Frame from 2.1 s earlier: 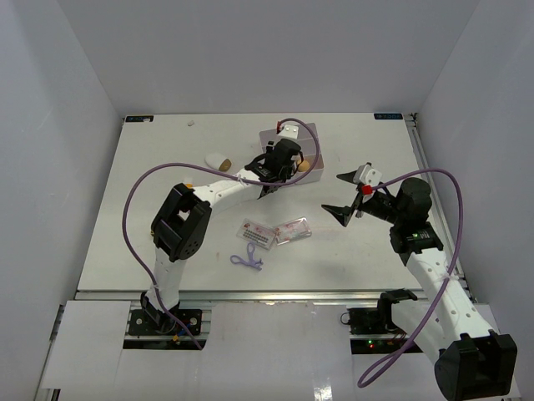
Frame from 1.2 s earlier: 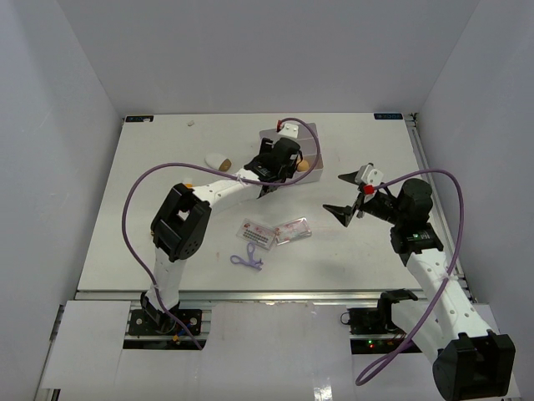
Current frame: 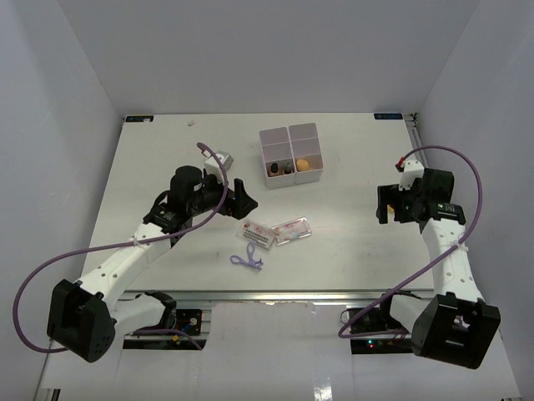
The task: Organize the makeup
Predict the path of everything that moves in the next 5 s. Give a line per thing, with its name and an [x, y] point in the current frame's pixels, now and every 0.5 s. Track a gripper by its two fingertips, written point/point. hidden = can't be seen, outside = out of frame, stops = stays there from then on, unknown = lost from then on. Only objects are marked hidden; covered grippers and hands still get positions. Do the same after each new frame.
black and gold lipstick: [396, 203] [396, 203] [396, 203] [396, 203] [396, 203] [396, 203] [388, 199] [361, 196] [323, 208] stops
robot's left gripper: [237, 194]/[257, 203] [233, 195]/[254, 203] [232, 197]/[254, 204] [230, 190]/[252, 198] [229, 191]/[250, 200] [228, 192]/[249, 201] [230, 193]/[250, 203] [258, 203]/[270, 210] [297, 208]/[312, 209] [312, 206]/[331, 205] [307, 199]/[327, 197]
robot's right gripper: [377, 214]/[405, 210] [377, 219]/[405, 221] [381, 191]/[408, 201] [386, 189]/[411, 201] [385, 197]/[408, 208] [387, 200]/[401, 207] [385, 200]/[391, 203] [357, 192]/[361, 190] [321, 212]/[323, 206] stops

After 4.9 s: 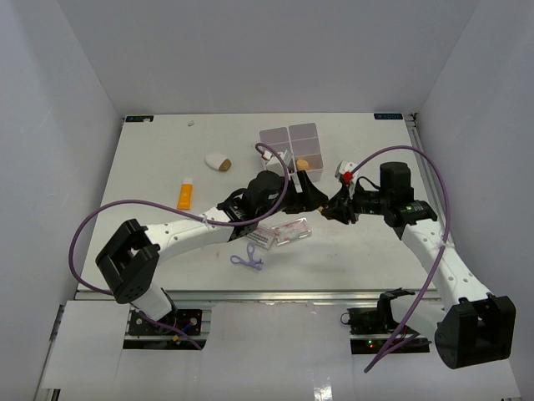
black and gold lipstick: [323, 208] [322, 208] [322, 206] [321, 204] [304, 198] [287, 144] hidden hidden hidden [279, 158] [279, 158]
robot's left gripper: [308, 199]/[327, 198] [314, 195]/[327, 194] [318, 199]/[329, 198] [322, 198]/[328, 198] [306, 197]/[312, 197] [283, 134]/[290, 134] [278, 140]/[285, 141] [275, 142]/[282, 142] [276, 147]/[287, 147] [271, 146]/[288, 147] [186, 198]/[209, 187]
robot's right gripper: [321, 212]/[324, 205] [321, 212]/[324, 206] [323, 209]/[326, 203] [322, 210]/[326, 202] [322, 216]/[332, 196] [325, 216]/[335, 196] [328, 214]/[338, 194] [330, 213]/[340, 193] [334, 210]/[345, 191] [339, 207]/[351, 189] [339, 208]/[350, 189]

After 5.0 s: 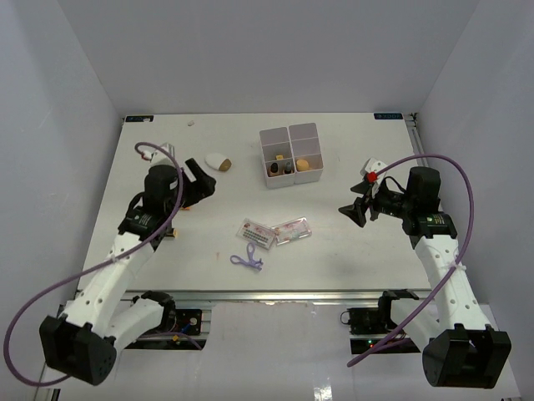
black and gold lipstick: [164, 232] hidden [165, 232] [165, 231] [166, 230] [170, 223] [208, 215] [283, 211] [298, 208] [309, 206] [311, 204]
robot's left gripper: [193, 190]/[215, 180] [169, 239]/[188, 218] [159, 251]/[171, 229] [163, 240]/[172, 223] [161, 239]/[170, 223] [164, 231]/[167, 224] [199, 202]/[203, 198] [281, 209]/[284, 212] [301, 212]/[305, 217] [309, 204]/[314, 209] [311, 200]/[317, 205]
robot's right gripper: [339, 208]/[350, 189] [339, 209]/[351, 189] [339, 209]/[351, 189] [341, 208]/[353, 188] [341, 208]/[353, 189] [341, 208]/[353, 189] [339, 209]/[350, 190] [324, 214]/[328, 196] [310, 200]/[319, 193] [311, 194]/[321, 192] [313, 194]/[319, 193]

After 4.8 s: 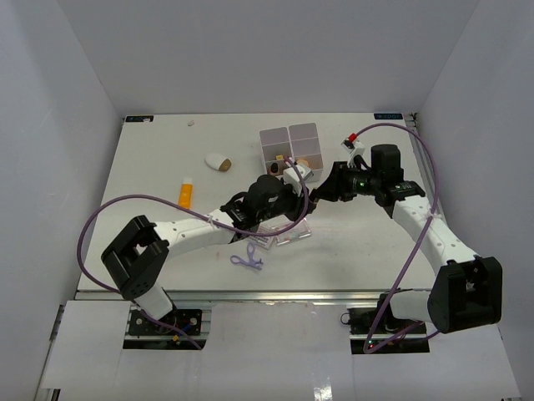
black and gold lipstick: [279, 158] [279, 158] [279, 158] [279, 158] hidden hidden hidden hidden [269, 159] stops
black and gold lipstick: [310, 205] [312, 203] [312, 189] [290, 145] [283, 141] [281, 150] [279, 155] [276, 157] stops
robot's left gripper: [311, 201]/[316, 206] [310, 201]/[317, 208] [294, 195]/[314, 212] [223, 193]/[251, 205] [214, 197]/[242, 208] [214, 197]/[242, 208] [215, 200]/[243, 210] [216, 200]/[244, 210] [224, 204]/[250, 215] [211, 202]/[235, 200] [213, 179]/[231, 162]
robot's right gripper: [313, 193]/[320, 192] [313, 195]/[317, 194] [313, 184]/[317, 183] [291, 134]/[296, 132] [274, 143]/[279, 141] [276, 147]/[287, 143] [277, 145]/[288, 140] [278, 143]/[289, 138] [286, 173]/[295, 159] [316, 206]/[322, 185] [321, 203]/[328, 182]

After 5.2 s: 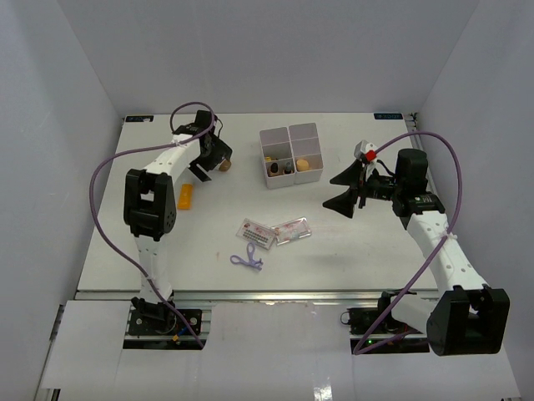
white bottle with brown cap: [218, 162] [218, 162] [218, 162] [218, 162] [217, 163] [216, 175] [220, 185] [222, 185] [224, 185] stops
robot's left gripper: [210, 179]/[227, 161] [208, 174]/[224, 157] [211, 173]/[226, 157] [211, 173]/[227, 158] [211, 173]/[224, 163] [212, 182]/[227, 176] [218, 197]/[229, 195] [214, 196]/[232, 195] [215, 190]/[234, 192] [215, 187]/[234, 189] [217, 186]/[234, 188]

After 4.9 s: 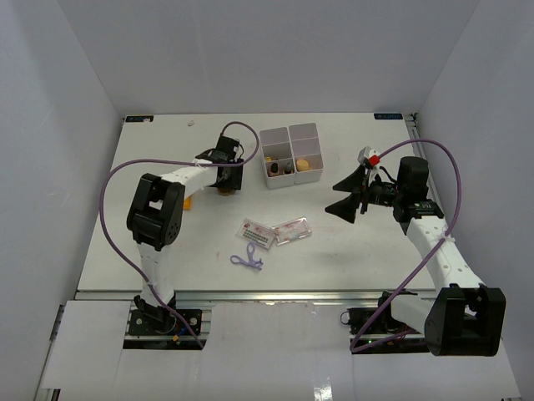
white bottle with brown cap: [228, 183] [229, 189] [276, 195] [306, 200] [315, 197] [318, 196] [318, 164] [312, 143] [309, 141] [305, 150] [305, 150]
robot's left gripper: [217, 185]/[234, 188] [221, 190]/[239, 190] [270, 202]/[286, 207] [296, 202]/[312, 210] [304, 198]/[320, 207] [300, 195]/[322, 207] [278, 182]/[303, 195] [227, 208]/[252, 217] [219, 211]/[245, 219] [222, 212]/[247, 215] [200, 203]/[225, 199]
robot's right gripper: [325, 207]/[333, 187] [325, 207]/[333, 187] [314, 200]/[322, 188] [308, 189]/[322, 189] [307, 194]/[312, 195] [307, 195]/[311, 195] [313, 166]/[317, 164] [305, 130]/[309, 125] [302, 141]/[307, 133] [303, 150]/[311, 137] [313, 224]/[313, 207]

